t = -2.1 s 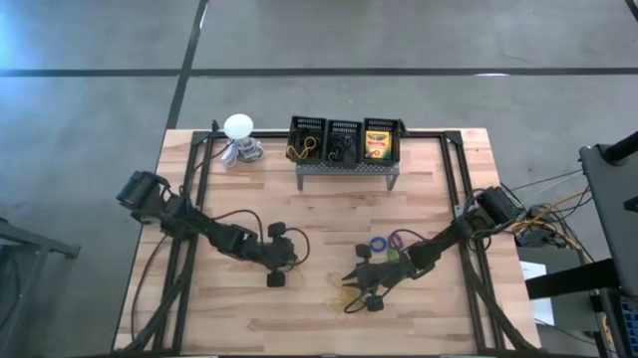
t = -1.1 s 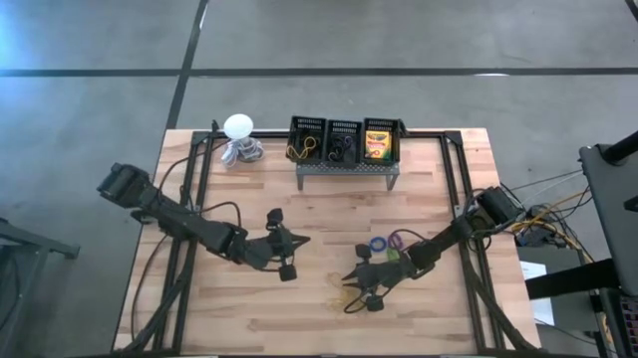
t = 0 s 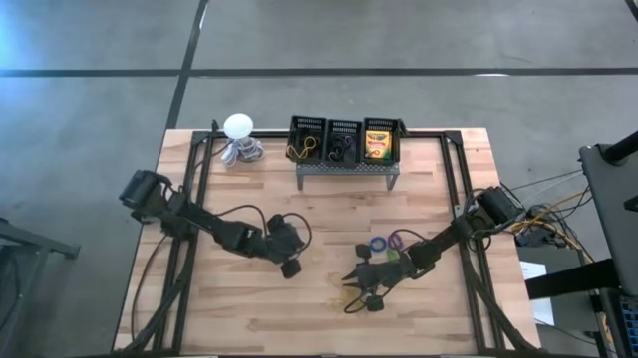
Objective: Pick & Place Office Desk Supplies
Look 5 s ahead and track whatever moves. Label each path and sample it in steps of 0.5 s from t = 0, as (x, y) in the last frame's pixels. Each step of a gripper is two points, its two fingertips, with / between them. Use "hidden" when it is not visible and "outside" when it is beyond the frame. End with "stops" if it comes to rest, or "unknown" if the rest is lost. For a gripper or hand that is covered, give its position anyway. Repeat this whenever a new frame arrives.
yellow rubber band: (312, 255) (315, 255) (316, 256) (316, 255) (314, 246) (312, 206) (304, 139) stops
robot's left gripper: (304, 244)/(304, 244) (305, 240)/(308, 249) (307, 236)/(309, 249) (304, 243)/(304, 246) (312, 243)/(312, 243) (312, 200)/(312, 200) (296, 130)/(296, 130) (304, 130)/(308, 133) (290, 134)/(297, 141) (284, 146)/(284, 146) (290, 149)/(291, 149)

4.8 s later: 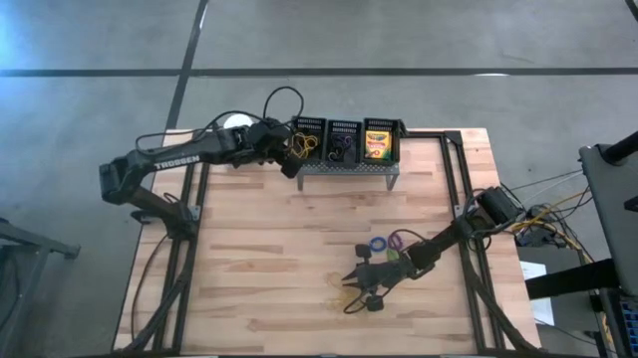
blue hair tie: (378, 244) (378, 244) (378, 244) (378, 244) (378, 244) (378, 244) (378, 244) (377, 245) (367, 247) (346, 217) (332, 169)
robot's left gripper: (289, 148)/(289, 148) (300, 150)/(300, 151) (283, 139)/(284, 139) (285, 147)/(285, 147) (288, 151)/(288, 151) (285, 188)/(285, 188) (305, 249)/(305, 249) (320, 257)/(321, 258) stops
robot's right gripper: (343, 284)/(342, 281) (343, 284)/(342, 281) (343, 284)/(343, 281) (343, 284)/(342, 281) (343, 284)/(342, 281) (363, 261)/(363, 258) (376, 258)/(376, 253) (376, 254)/(378, 246) (371, 258)/(371, 256) (339, 233)/(339, 232) (336, 145)/(337, 144)

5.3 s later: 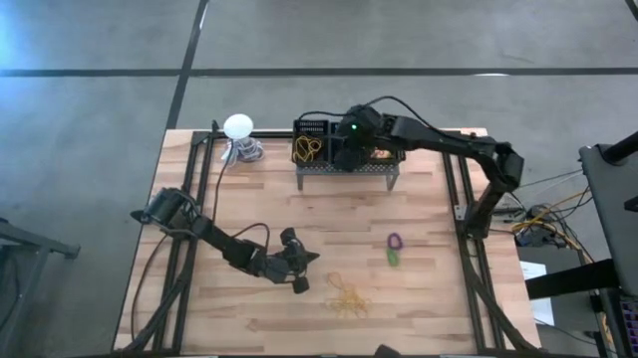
yellow rubber band: (356, 303) (356, 303) (356, 303) (356, 303) (355, 300) (351, 282) (347, 265) (344, 258) (344, 259) (345, 259) (341, 265)
yellow rubber band: (346, 295) (346, 295) (346, 295) (346, 295) (346, 294) (346, 285) (346, 276) (345, 272) (344, 272) stops
robot's left gripper: (319, 255)/(319, 256) (318, 255)/(318, 256) (318, 255)/(318, 256) (318, 255)/(318, 256) (318, 255)/(318, 256) (319, 256)/(319, 257) (324, 257)/(325, 264) (332, 254)/(334, 268) (341, 249)/(343, 264) (342, 257)/(342, 258) (341, 256)/(341, 256)
robot's right gripper: (344, 140)/(344, 139) (342, 139)/(347, 132) (341, 206)/(342, 196) (351, 280)/(351, 272) (352, 295)/(352, 286) (351, 290)/(351, 289) (344, 272)/(344, 272) (342, 257)/(342, 257) (342, 258)/(342, 258) (347, 259)/(347, 259) (365, 249)/(365, 249)

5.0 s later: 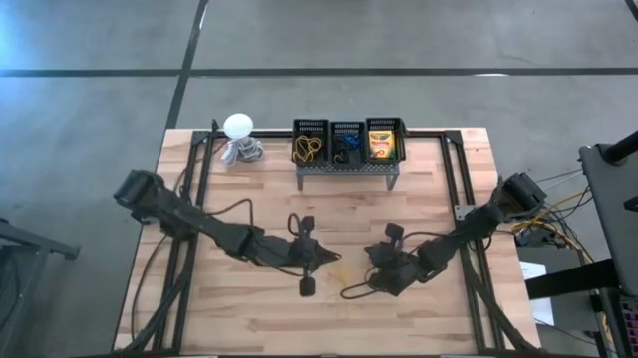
green hair tie: hidden hidden hidden hidden hidden hidden hidden hidden hidden (392, 257) (371, 258)
yellow rubber band: (341, 265) (338, 230) (327, 194) (316, 159) (309, 138) stops
robot's left gripper: (341, 256)/(341, 256) (339, 222)/(339, 223) (321, 142)/(321, 142) (305, 126)/(305, 126) (302, 130)/(309, 137) (319, 175)/(324, 186) (314, 251)/(315, 264) stops
robot's right gripper: (365, 249)/(365, 249) (365, 249)/(365, 248) (364, 249)/(364, 249) (364, 249)/(364, 249) (364, 249)/(364, 249) (362, 250)/(362, 250) (357, 251)/(357, 251) (351, 263)/(351, 262) (391, 272)/(390, 263) (397, 269)/(395, 261) (380, 274)/(380, 274)

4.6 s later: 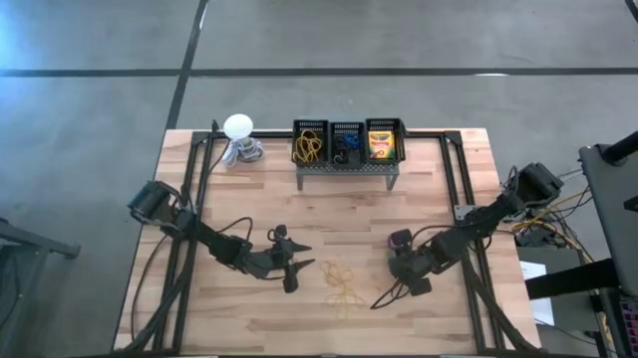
green hair tie: (392, 257) (366, 258) (341, 224) (326, 172) hidden (339, 148) stops
robot's left gripper: (312, 249)/(315, 260) (312, 249)/(315, 260) (312, 248)/(314, 260) (311, 248)/(314, 259) (311, 248)/(314, 259) (311, 248)/(313, 259) (311, 248)/(313, 259) (312, 249)/(315, 260) (326, 254)/(329, 264) (326, 263)/(326, 264) (324, 261)/(324, 261)
robot's right gripper: (396, 268)/(394, 262) (369, 279)/(369, 279) (340, 235)/(340, 234) (331, 156)/(331, 156) (341, 148)/(342, 148) (341, 146)/(344, 139) (343, 209)/(343, 201) (348, 279)/(346, 272) (346, 284)/(345, 279) stops

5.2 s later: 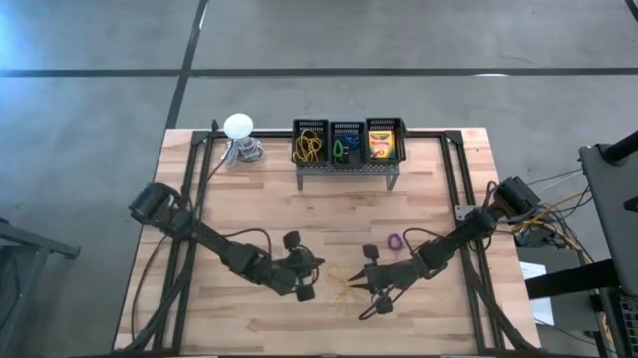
yellow rubber band: (328, 268) (324, 227) (320, 185) (312, 144) stops
robot's left gripper: (324, 260)/(324, 260) (325, 252)/(325, 252) (320, 199)/(320, 199) (303, 123)/(303, 123) (305, 134)/(305, 134) (303, 136)/(309, 142) (311, 137)/(319, 144) (325, 196)/(328, 204) (326, 256)/(328, 264) stops
robot's right gripper: (349, 286)/(349, 283) (351, 285)/(351, 282) (352, 285)/(351, 282) (352, 285)/(351, 282) (352, 285)/(351, 282) (352, 285)/(351, 281) (352, 285)/(351, 281) (354, 284)/(353, 281) (379, 260)/(380, 257) (389, 247)/(391, 241) (391, 249)/(392, 241)

